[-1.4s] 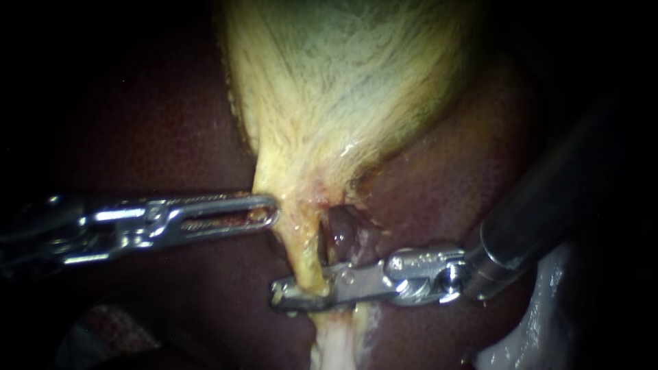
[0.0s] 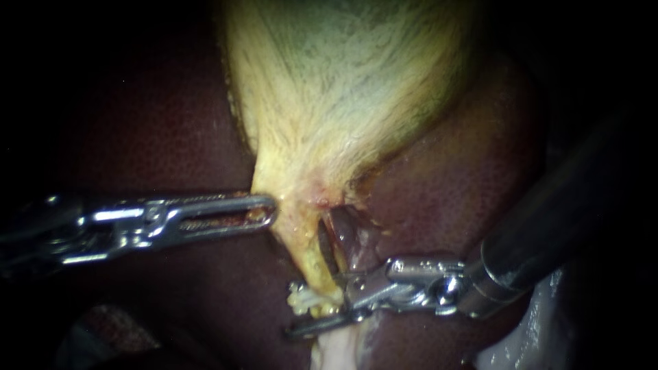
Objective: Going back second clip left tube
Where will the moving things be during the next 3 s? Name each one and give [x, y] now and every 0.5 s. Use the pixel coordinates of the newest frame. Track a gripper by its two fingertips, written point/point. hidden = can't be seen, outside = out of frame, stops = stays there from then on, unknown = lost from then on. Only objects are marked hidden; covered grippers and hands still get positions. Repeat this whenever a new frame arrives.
left gripper: [277, 209]/[273, 218] [277, 208]/[273, 218] [277, 208]/[273, 218] [276, 207]/[273, 218] [274, 207]/[271, 217] [276, 203]/[272, 213] [294, 201]/[291, 211]
right gripper: [293, 287]/[287, 333] [287, 280]/[282, 330] [281, 273]/[277, 327] [293, 261]/[291, 317] [330, 241]/[334, 298] [380, 207]/[383, 271] [403, 192]/[406, 260]

